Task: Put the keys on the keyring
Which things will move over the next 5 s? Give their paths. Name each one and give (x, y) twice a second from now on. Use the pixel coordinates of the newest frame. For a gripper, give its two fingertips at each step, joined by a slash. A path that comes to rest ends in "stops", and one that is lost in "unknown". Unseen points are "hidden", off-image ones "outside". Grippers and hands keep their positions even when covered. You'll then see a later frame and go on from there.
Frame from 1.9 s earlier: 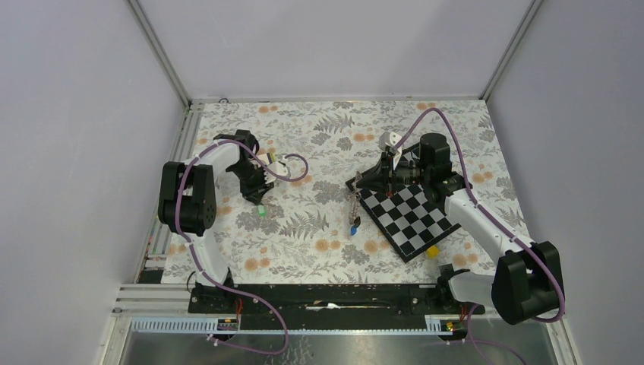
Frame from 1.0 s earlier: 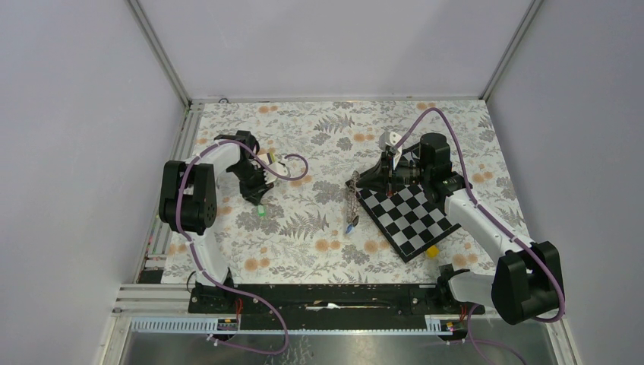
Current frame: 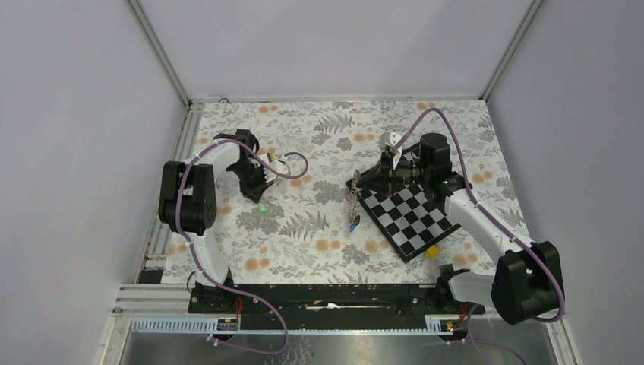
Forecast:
key with green tag: (262, 207) hidden (335, 185) (339, 189) hidden hidden hidden hidden hidden hidden hidden
large metal keyring: (354, 198) (355, 198) (346, 204) (341, 206) (342, 203) (345, 198) (346, 193) stops
key with blue tag: (354, 225) (355, 225) (347, 233) (343, 233) (343, 228) (344, 221) (340, 216) (334, 211) (335, 214) stops
robot's left gripper: (258, 202)/(258, 202) (290, 187)/(290, 187) (331, 184)/(331, 184) (339, 187)/(339, 187) (330, 178)/(330, 178) (331, 181)/(331, 182) (333, 174)/(333, 174) (337, 175)/(337, 176) stops
robot's right gripper: (356, 184)/(356, 184) (356, 183)/(356, 183) (344, 192)/(344, 192) (343, 193)/(343, 193) (344, 192)/(344, 192) (346, 184)/(346, 184) (350, 175)/(350, 175) (350, 174)/(350, 174) (346, 176)/(346, 176) stops

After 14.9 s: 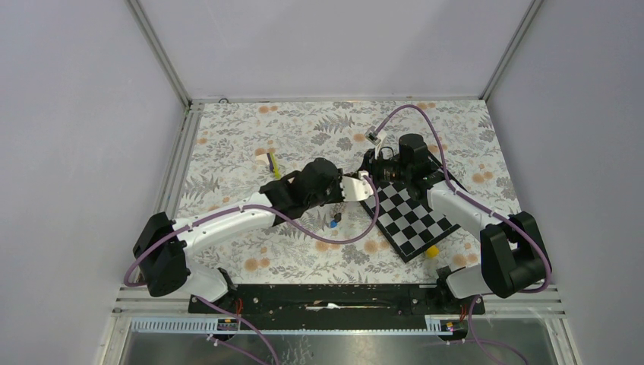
key with blue tag: (335, 222) (335, 221) (335, 221) (336, 221) (335, 219) (340, 221) (344, 225) (345, 231) stops
robot's left gripper: (338, 183)/(338, 184) (339, 187)/(339, 187) (338, 186)/(339, 186) (338, 186)/(339, 187) (338, 185)/(339, 186) (333, 179)/(336, 191) (326, 171)/(331, 187) (335, 166)/(339, 182) (342, 182)/(342, 194) stops

